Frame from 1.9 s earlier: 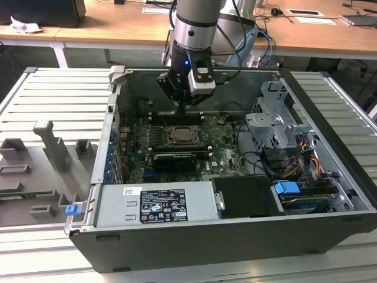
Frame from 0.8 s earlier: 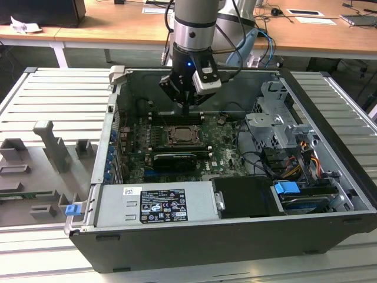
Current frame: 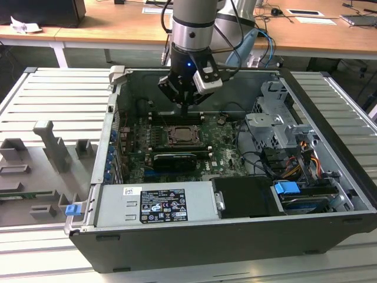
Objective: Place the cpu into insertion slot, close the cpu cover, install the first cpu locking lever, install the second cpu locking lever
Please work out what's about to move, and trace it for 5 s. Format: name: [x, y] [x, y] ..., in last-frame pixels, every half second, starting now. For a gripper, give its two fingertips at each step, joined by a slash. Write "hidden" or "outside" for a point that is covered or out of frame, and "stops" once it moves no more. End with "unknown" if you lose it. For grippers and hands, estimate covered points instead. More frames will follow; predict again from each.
gripper: [184, 118]/[183, 118] [181, 118]/[181, 118] [177, 118]/[176, 118] [176, 118]/[176, 118] [176, 118]/[176, 118] [175, 119]/[174, 119] [169, 119]/[168, 119] [165, 119]/[165, 119] [161, 119]/[161, 119] [155, 119]/[155, 119] [152, 119]/[152, 119]

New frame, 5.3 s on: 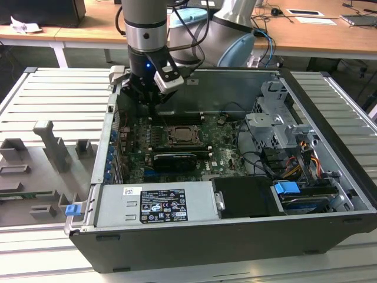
metal cpu locking lever: [163, 119] [163, 119] [163, 119] [163, 119] [164, 118] [166, 118] [167, 118] [168, 117] [177, 120] [180, 121] [180, 121]
gripper: [152, 118]/[152, 118] [152, 116]/[152, 117] [152, 115]/[152, 115] [154, 113]/[154, 113] [158, 113]/[157, 113] [160, 113]/[159, 113] [162, 113]/[162, 113] [165, 113]/[165, 113] [167, 113]/[167, 113] [170, 113]/[170, 113] [172, 113]/[171, 113]

